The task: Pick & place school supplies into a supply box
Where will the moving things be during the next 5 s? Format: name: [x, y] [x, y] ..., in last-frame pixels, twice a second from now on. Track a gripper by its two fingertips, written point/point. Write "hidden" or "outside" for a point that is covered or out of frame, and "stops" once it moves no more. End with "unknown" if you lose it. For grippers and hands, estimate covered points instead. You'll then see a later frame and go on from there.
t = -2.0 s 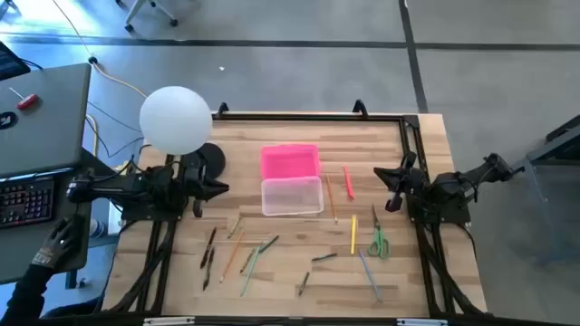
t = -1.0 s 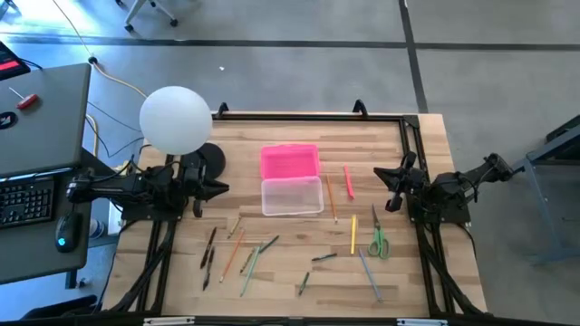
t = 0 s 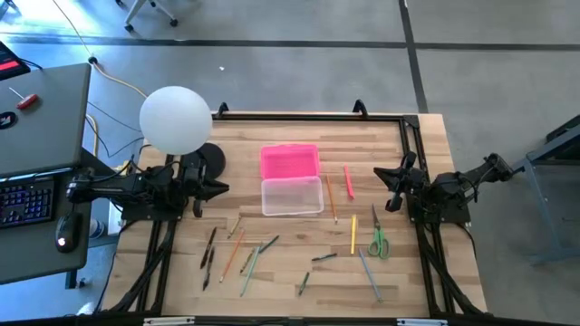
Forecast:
robot's left gripper: [228, 186]/[228, 190] [228, 186]/[228, 190] [228, 186]/[228, 190] [228, 186]/[228, 190] [228, 186]/[228, 189] [228, 183]/[228, 186] [231, 184]/[231, 187] [233, 177]/[234, 180] [232, 173]/[233, 176] [234, 174]/[235, 179] [235, 174]/[238, 184]
robot's right gripper: [373, 170]/[373, 170] [373, 170]/[373, 170] [373, 170]/[373, 170] [373, 170]/[373, 170] [373, 170]/[373, 170] [373, 170]/[373, 170] [373, 171]/[373, 171] [375, 169]/[375, 169] [375, 164]/[376, 162] [362, 176]/[365, 171] [358, 177]/[362, 174]

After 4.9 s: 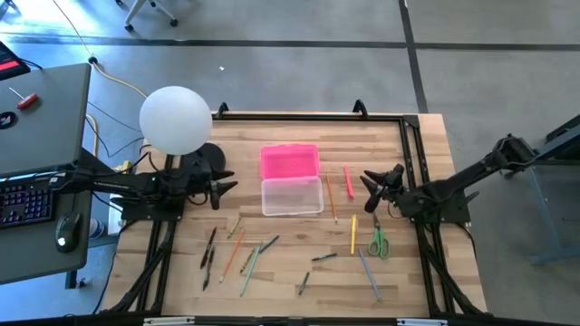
robot's right gripper: [360, 177]/[363, 173] [350, 177]/[354, 174] [335, 169]/[340, 166] [343, 170]/[348, 168] [345, 173]/[350, 171] [345, 172]/[350, 171] [347, 171]/[349, 170] [345, 170]/[346, 170] [330, 161]/[330, 161] [289, 181]/[289, 180] [273, 190]/[274, 189]

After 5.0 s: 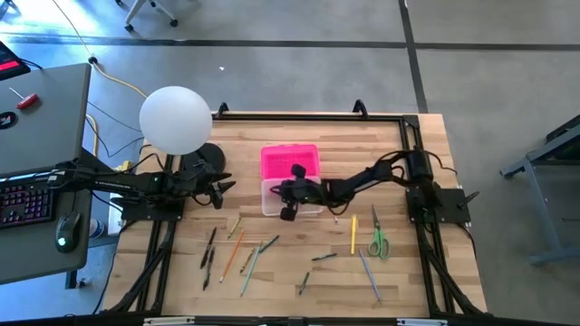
orange pencil: [332, 199] [332, 199] [332, 199] [332, 199] [332, 199] [332, 199] [331, 199] hidden hidden [295, 188] [294, 188]
robot's right gripper: [273, 190]/[274, 189] [277, 179]/[278, 176] [319, 201]/[321, 198] [335, 221]/[337, 219] [335, 223]/[338, 221] [338, 222]/[340, 220] [337, 220]/[340, 219] [344, 220]/[344, 220] [348, 196]/[348, 196] [315, 199]/[315, 199] [320, 199]/[320, 199]

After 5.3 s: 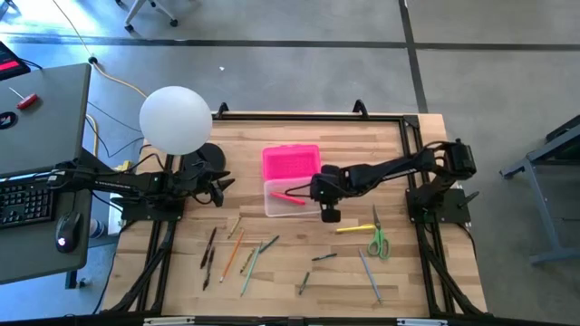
yellow marker: [355, 228] [355, 228] [355, 228] hidden [345, 229] [342, 235] [329, 259] stops
green-handled scissors: [378, 235] [378, 235] [378, 235] [377, 235] [373, 235] [370, 232] [358, 222] [311, 199] [308, 196] [304, 194] [301, 191]
short dark green pen: [324, 257] [324, 257] [324, 257] [324, 257] [324, 257] [322, 259] [314, 266] stops
robot's right gripper: [320, 197]/[320, 197] [320, 192]/[320, 189] [330, 197]/[332, 193] [383, 241]/[387, 238] [388, 251]/[392, 248] [387, 245]/[388, 244] [379, 217]/[379, 217] [322, 184]/[322, 184] [317, 183]/[317, 183] stops

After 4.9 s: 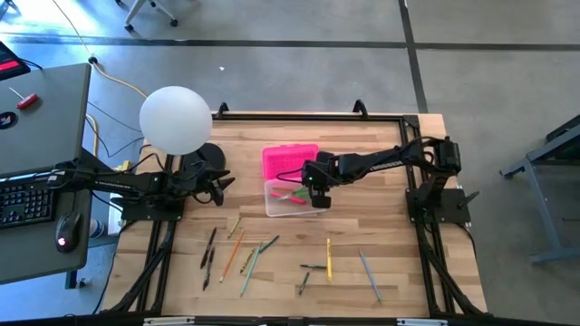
blue pencil: [370, 276] [370, 276] [370, 276] [370, 276] [371, 274] [373, 271] [363, 257] [342, 229] [339, 224] stops
robot's right gripper: [314, 182]/[315, 181] [310, 178]/[312, 174] [329, 214]/[332, 210] [360, 254]/[365, 251] [359, 264]/[364, 260] [360, 257]/[363, 254] [353, 244]/[354, 244] [334, 216]/[334, 216] [328, 219]/[331, 215] [331, 219]/[334, 215] [332, 216]/[334, 214]

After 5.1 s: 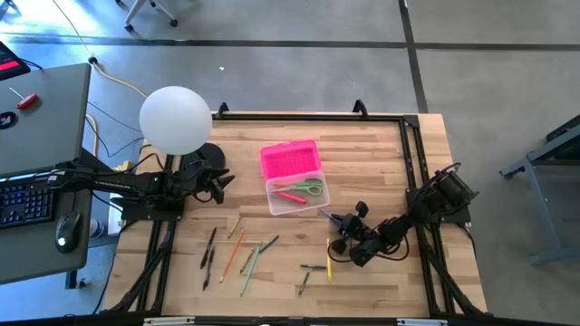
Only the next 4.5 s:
blue pencil: [339, 224] [327, 218] [305, 200] [297, 199] [297, 203] [297, 206] stops
robot's right gripper: [333, 216]/[334, 215] [322, 232]/[322, 231] [301, 199]/[301, 198] [293, 198]/[293, 197] [287, 194]/[287, 188] [311, 199]/[311, 195] [328, 200]/[329, 197] [323, 202]/[323, 201] [315, 213]/[316, 212] [328, 254]/[326, 251]

